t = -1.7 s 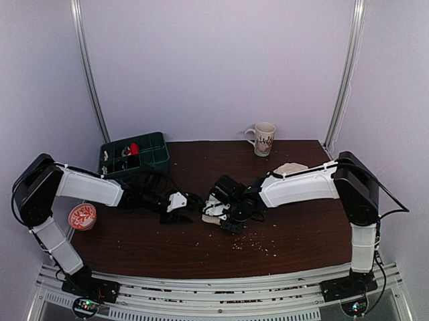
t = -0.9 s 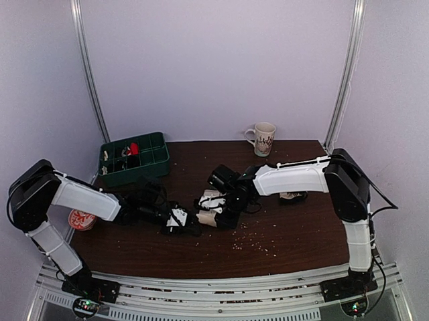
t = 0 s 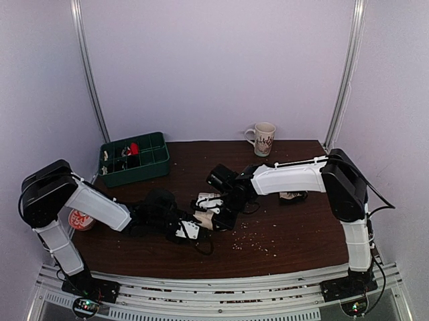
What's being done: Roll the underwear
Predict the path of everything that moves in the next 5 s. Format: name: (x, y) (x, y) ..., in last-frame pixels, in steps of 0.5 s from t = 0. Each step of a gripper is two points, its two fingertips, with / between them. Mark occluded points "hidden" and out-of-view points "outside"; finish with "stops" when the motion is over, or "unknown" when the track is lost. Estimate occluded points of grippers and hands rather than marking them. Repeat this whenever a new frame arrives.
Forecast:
folded beige underwear: (209, 212) (209, 212) (209, 212) (210, 212) (220, 211) (224, 210) (223, 209) (224, 207) stops
robot's left gripper: (200, 222)/(198, 235) (198, 223)/(195, 237) (200, 217)/(199, 230) (204, 220)/(203, 222) (214, 223)/(214, 225) (217, 220)/(216, 221) (216, 218)/(215, 220) stops
robot's right gripper: (216, 232)/(217, 230) (216, 232)/(217, 230) (216, 232)/(217, 230) (217, 232)/(217, 230) (235, 234)/(240, 225) (255, 216)/(265, 204) (239, 231)/(246, 216) (230, 233)/(234, 215) (229, 223)/(232, 208) (228, 230)/(231, 212) (226, 229)/(228, 213)

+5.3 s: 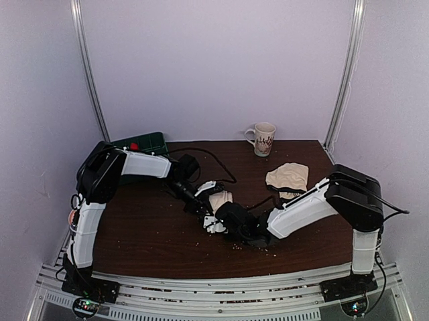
folded beige underwear: (220, 206) (217, 206) (214, 207) (209, 210) (208, 214) (209, 216) (214, 215) (221, 215) stops
robot's left gripper: (213, 218)/(212, 219) (207, 215)/(206, 220) (193, 199)/(193, 208) (191, 201)/(189, 213) (198, 221)/(194, 232) (202, 217)/(199, 230) (205, 220)/(204, 224) (216, 224)/(216, 225) (217, 222)/(216, 223) (215, 225)/(214, 226) (214, 227)/(214, 228)
robot's right gripper: (225, 221)/(226, 213) (222, 219)/(222, 216) (221, 222)/(222, 219) (213, 221)/(214, 219) (213, 227)/(214, 225) (212, 228)/(213, 226) (215, 226)/(216, 224) (235, 221)/(241, 211) (241, 232)/(249, 218) (226, 235)/(230, 218) (225, 231)/(226, 217)

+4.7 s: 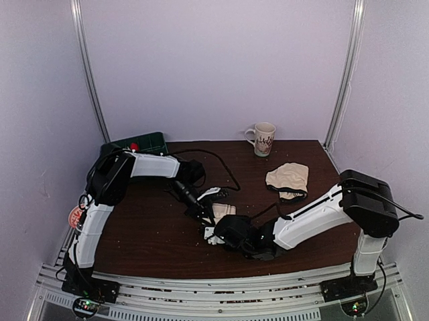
folded beige underwear: (222, 215) (222, 215) (219, 214) (216, 214) (213, 213) (212, 213) (212, 213) (211, 218) (210, 222) (210, 223) (216, 222)
robot's left gripper: (214, 226)/(214, 227) (214, 227)/(213, 227) (211, 225)/(209, 229) (201, 206)/(196, 227) (196, 197)/(190, 224) (188, 174)/(192, 202) (176, 163)/(188, 189) (193, 200)/(191, 229) (199, 217)/(195, 238) (203, 217)/(200, 232) (204, 225)/(204, 227)
robot's right gripper: (226, 233)/(229, 216) (225, 231)/(226, 220) (222, 225)/(222, 223) (220, 223)/(221, 221) (217, 220)/(217, 219) (217, 221)/(218, 219) (217, 221)/(218, 219) (215, 228)/(216, 226) (214, 234)/(215, 232) (214, 234)/(215, 232) (216, 235)/(218, 230)

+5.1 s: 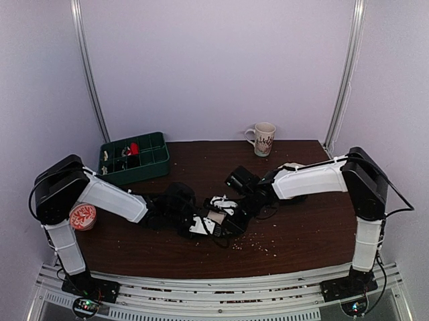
robot's left gripper: (209, 225)/(208, 228) (216, 224)/(215, 227) (213, 227)/(213, 229) (214, 228)/(214, 230) (215, 230)/(214, 231) (215, 229)/(214, 234) (209, 216)/(206, 228) (216, 204)/(213, 221) (217, 215)/(213, 229) (220, 214)/(216, 229) (220, 212)/(216, 229)
robot's right gripper: (222, 236)/(226, 227) (250, 221)/(261, 209) (242, 232)/(250, 216) (237, 245)/(241, 228) (225, 242)/(227, 225) (227, 231)/(228, 222) (225, 226)/(226, 222) stops

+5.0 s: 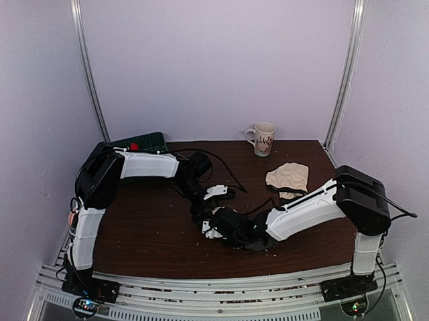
folded beige underwear: (219, 218) (219, 217) (217, 217) (206, 192) (176, 146) (141, 142) (144, 157) (143, 163) (143, 166) (151, 154) (155, 156)
green divided organizer tray: (135, 159) (135, 159) (135, 159) (135, 159) (135, 159) (135, 159) (135, 160) (135, 163) (138, 171) stops
robot's left gripper: (220, 212)/(216, 229) (222, 216)/(221, 224) (222, 219)/(221, 220) (210, 201)/(210, 203) (170, 134)/(172, 136) (141, 142)/(143, 142) (143, 157)/(146, 158) (143, 165)/(146, 166) (139, 175)/(141, 176) (151, 155)/(153, 156) (156, 159)/(158, 160)
robot's right gripper: (227, 226)/(227, 222) (227, 226)/(227, 223) (228, 231)/(230, 218) (235, 216)/(252, 189) (254, 207)/(280, 189) (253, 207)/(280, 192) (257, 202)/(285, 189) stops

